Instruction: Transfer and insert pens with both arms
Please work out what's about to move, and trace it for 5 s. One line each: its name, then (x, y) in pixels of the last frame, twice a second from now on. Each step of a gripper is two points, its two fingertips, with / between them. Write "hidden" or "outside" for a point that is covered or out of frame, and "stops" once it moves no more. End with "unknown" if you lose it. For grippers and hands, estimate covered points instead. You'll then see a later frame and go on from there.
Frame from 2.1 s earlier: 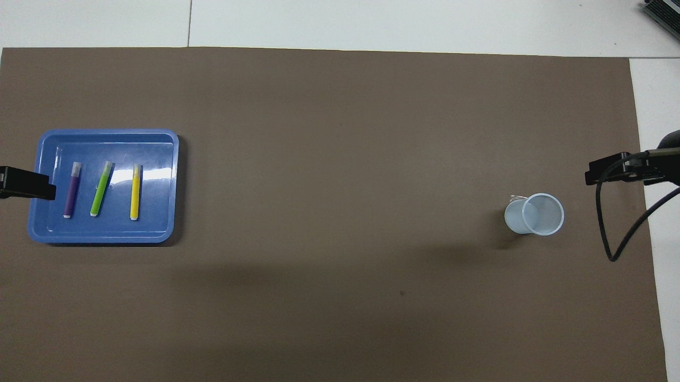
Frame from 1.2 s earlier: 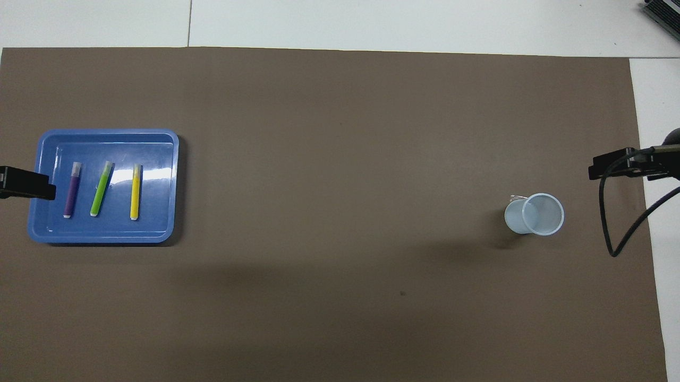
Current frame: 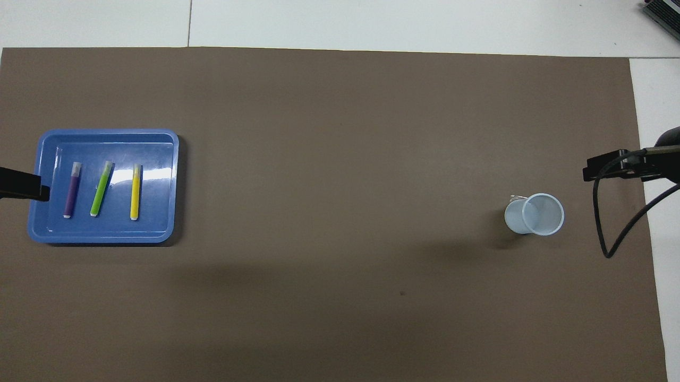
robot's left gripper: (41, 193)/outside (47, 195)/outside (74, 208)/(19, 212) (103, 212)/(54, 215) (125, 202)/(81, 205) (139, 195)/(98, 198) (151, 193)/(113, 195) (153, 189)/(119, 191) (147, 186)/(132, 187) (142, 185)/(136, 185) (134, 176)/(127, 178)
robot's right gripper: (644, 174)/(589, 174) (612, 160)/(558, 163) (568, 149)/(519, 149) (527, 154)/(481, 151) (516, 158)/(470, 157) (483, 170)/(438, 171) (471, 167)/(426, 168) (401, 166)/(360, 162) (376, 169)/(336, 156) (373, 160)/(334, 144) (364, 156)/(325, 139)

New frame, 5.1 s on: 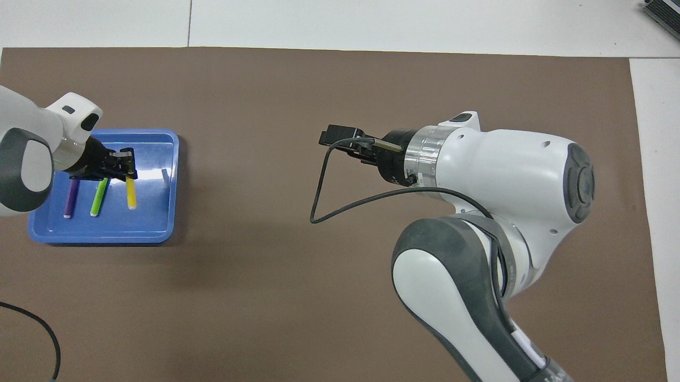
yellow pen: (130, 180) (151, 178) (180, 187) (199, 195) (204, 203) stops
robot's left gripper: (134, 174)/(126, 176) (148, 172)/(142, 178) (189, 182)/(185, 191) (205, 192)/(203, 201) (209, 198)/(207, 207) (215, 198)/(214, 208) stops
robot's right gripper: (361, 156)/(322, 139) (328, 171)/(288, 149) (301, 176)/(260, 156) (276, 186)/(232, 168) (250, 191)/(204, 174) (231, 199)/(188, 181) (232, 199)/(190, 182) (227, 195)/(198, 183) (239, 195)/(209, 182) (232, 197)/(208, 187) (229, 197)/(210, 189)

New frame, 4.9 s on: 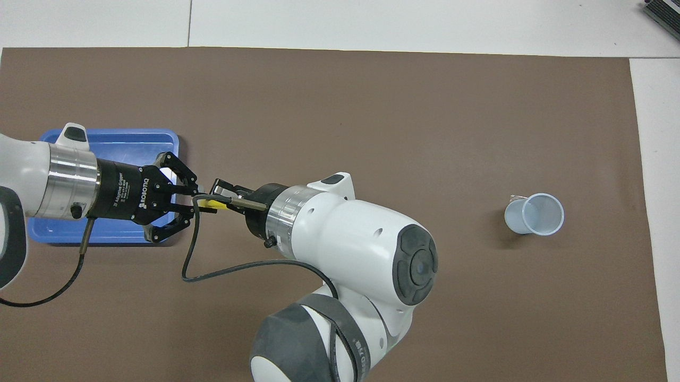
yellow pen: (207, 203) (208, 205) (208, 206) (215, 205) (244, 200) (367, 189) (503, 188) (568, 193) (564, 208) (547, 217) (541, 219)
robot's left gripper: (214, 198)/(213, 208) (214, 198)/(213, 207) (212, 197)/(211, 206) (212, 192)/(210, 207) (208, 180)/(204, 214) (189, 198)/(174, 224) (127, 207)/(99, 216) (83, 208)/(53, 207) (83, 191)/(55, 191) (101, 185)/(76, 184) (105, 183)/(85, 182)
robot's right gripper: (228, 196)/(212, 189) (227, 199)/(209, 192) (224, 198)/(215, 194) (224, 197)/(215, 193) (245, 191)/(236, 189) (372, 176)/(364, 177) (512, 177)/(503, 182) (581, 183)/(573, 187) (572, 196)/(564, 199) (571, 206)/(557, 211) (567, 201)/(539, 208)

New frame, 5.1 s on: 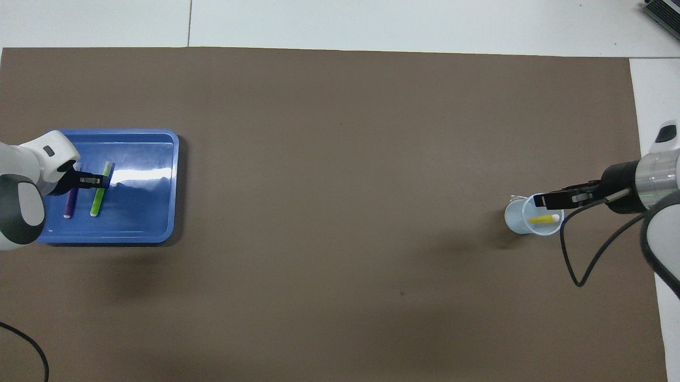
green pen: (101, 189) (101, 189) (100, 188) (98, 185) (126, 179) (160, 178) (192, 181) (209, 198) (214, 202) stops
robot's left gripper: (105, 182)/(86, 180) (108, 179)/(93, 177) (104, 178)/(97, 178) (102, 174)/(95, 175) (126, 167)/(121, 172) (159, 160)/(156, 168) (188, 176)/(188, 186) (205, 192)/(205, 202) (209, 197)/(209, 207) stops
robot's right gripper: (563, 193)/(537, 200) (496, 156)/(469, 155) (427, 153)/(400, 145) (394, 166)/(367, 153) (367, 166)/(341, 147) (348, 163)/(323, 143) (291, 180)/(259, 162) (255, 195)/(215, 178) (242, 200)/(205, 183) (230, 205)/(202, 191) (228, 198)/(210, 190)

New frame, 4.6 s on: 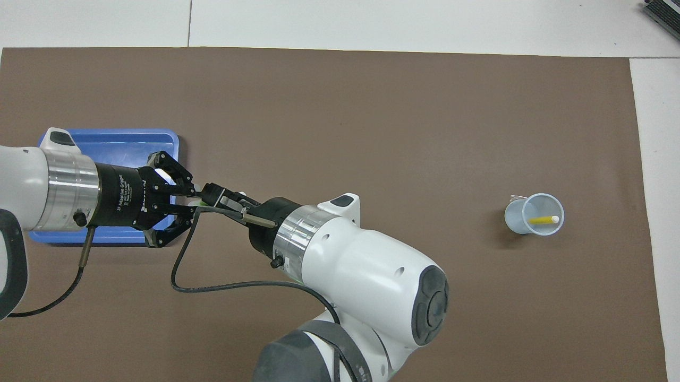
green pen: (215, 202) (215, 203) (218, 204) (240, 201) (324, 190) (466, 203) (554, 205) (570, 207) (562, 211) (551, 211) (541, 210)
robot's left gripper: (210, 197)/(210, 207) (209, 197)/(209, 207) (209, 197)/(208, 207) (206, 191)/(205, 215) (180, 219)/(168, 237) (93, 231)/(73, 238) (63, 222)/(43, 224) (67, 203)/(49, 204) (68, 186)/(46, 186) (75, 176)/(54, 176) (78, 175)/(57, 174)
robot's right gripper: (229, 202)/(206, 190) (226, 197)/(214, 191) (225, 197)/(216, 193) (245, 194)/(236, 191) (315, 182)/(307, 182) (468, 193)/(460, 196) (564, 197)/(556, 201) (573, 201)/(565, 205) (567, 198)/(559, 201) (554, 208)/(546, 210) (555, 208)/(539, 213)

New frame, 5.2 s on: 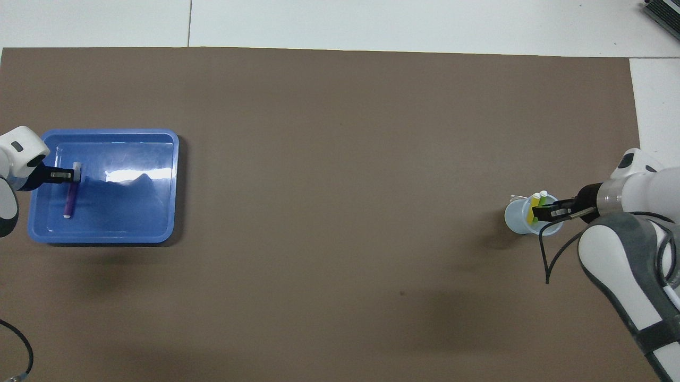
purple pen: (72, 190) (68, 190) (67, 190) (77, 191) (97, 200) (137, 186) (176, 193) (202, 196) (212, 211) (221, 216) (221, 216)
robot's left gripper: (76, 177)/(55, 176) (68, 175)/(61, 175) (69, 176)/(62, 176) (80, 175)/(73, 176) (97, 186)/(91, 190) (135, 176)/(132, 184) (171, 186)/(169, 195) (192, 192)/(191, 201) (213, 210)/(213, 219) stops
robot's right gripper: (559, 205)/(536, 211) (550, 180)/(529, 184) (538, 163)/(516, 167) (452, 149)/(426, 148) (426, 160)/(390, 147) (350, 176)/(311, 159) (295, 192)/(257, 168) (267, 199)/(227, 176) (247, 197)/(209, 177) (241, 199)/(207, 182) (245, 204)/(209, 189)

